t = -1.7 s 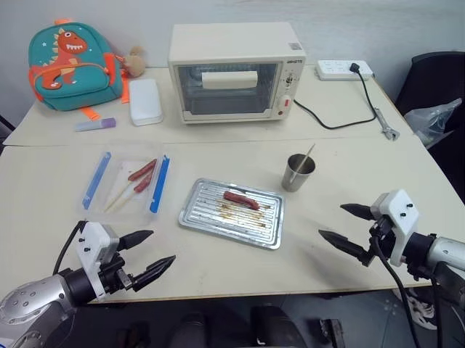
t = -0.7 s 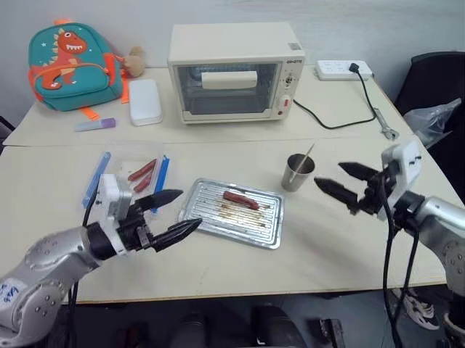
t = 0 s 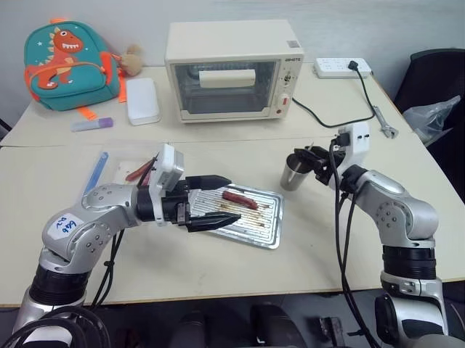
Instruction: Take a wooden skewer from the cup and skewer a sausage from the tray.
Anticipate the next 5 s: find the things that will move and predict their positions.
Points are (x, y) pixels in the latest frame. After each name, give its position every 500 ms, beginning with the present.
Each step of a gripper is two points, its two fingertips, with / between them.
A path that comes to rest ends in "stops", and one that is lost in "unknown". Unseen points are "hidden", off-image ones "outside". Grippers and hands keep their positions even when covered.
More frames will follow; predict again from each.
wooden skewer: (300, 163) (294, 143) (289, 124) (273, 122) (271, 120) (272, 115) (272, 107) (216, 140) (170, 177) (164, 184) (164, 181)
left gripper: (232, 181)/(241, 216) (232, 168)/(246, 201) (232, 154)/(250, 186) (245, 126)/(268, 151) (261, 118)/(277, 133) (264, 116)/(274, 123) (264, 112)/(270, 116) (204, 145)/(208, 150) (157, 180)/(160, 186) (151, 187)/(154, 193) (152, 183)/(155, 189)
right gripper: (305, 147)/(294, 150) (303, 118)/(295, 120) (301, 88)/(297, 91) (290, 85)/(287, 88) (290, 85)/(287, 87) (292, 82)/(289, 84) (293, 79)/(290, 82) (278, 124)/(272, 141) (253, 168)/(246, 190) (242, 176)/(235, 202) (241, 179)/(234, 201)

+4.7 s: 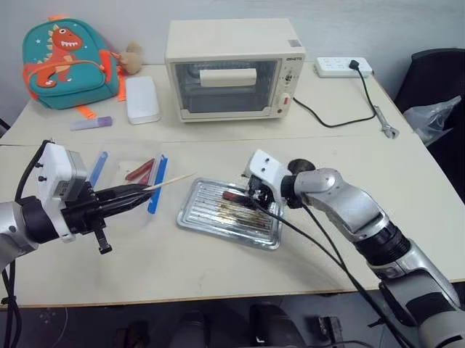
wooden skewer: (164, 183) (164, 179) (165, 175) (165, 172) (164, 175) (183, 195) (197, 202) (203, 206) (209, 209) (202, 205) (206, 205)
red sausage: (240, 199) (239, 199) (238, 198) (238, 198) (240, 197) (268, 206) (274, 211) stops
left gripper: (152, 186)/(155, 191) (152, 181)/(155, 188) (152, 177)/(155, 184) (153, 174)/(155, 181) (152, 177)/(154, 183) (170, 194)/(171, 201) (183, 200)/(184, 207) (190, 203)/(191, 210) (195, 205)/(196, 212) (188, 202)/(188, 208) (193, 202)/(193, 208)
right gripper: (241, 175)/(234, 201) (241, 181)/(234, 201) (241, 187)/(235, 202) (240, 192)/(236, 202) (243, 191)/(239, 200) (269, 199)/(267, 211) (274, 202)/(272, 215) (272, 205)/(271, 218) stops

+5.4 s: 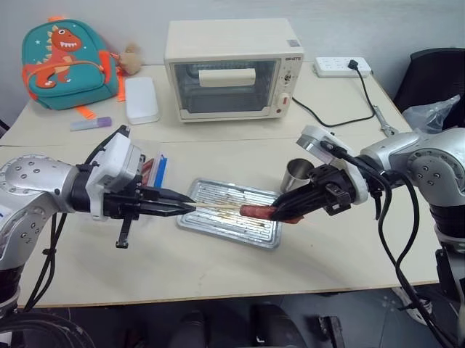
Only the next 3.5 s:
wooden skewer: (210, 206) (220, 208) (231, 207) (229, 206) (223, 211) (177, 185) (122, 170) (113, 173)
red sausage: (271, 213) (266, 214) (262, 213) (261, 213) (253, 215) (199, 178) (134, 156) (120, 159)
left gripper: (196, 202)/(196, 209) (206, 204)/(206, 211) (218, 202)/(217, 209) (215, 202)/(215, 209) (209, 206)/(209, 213) (166, 187)/(168, 193) (115, 178)/(120, 180) (107, 182)/(112, 182)
right gripper: (271, 205)/(269, 218) (266, 205)/(263, 219) (263, 204)/(259, 219) (262, 203)/(259, 218) (258, 193)/(259, 209) (260, 169)/(262, 194) (261, 147)/(259, 185) (259, 141)/(255, 183)

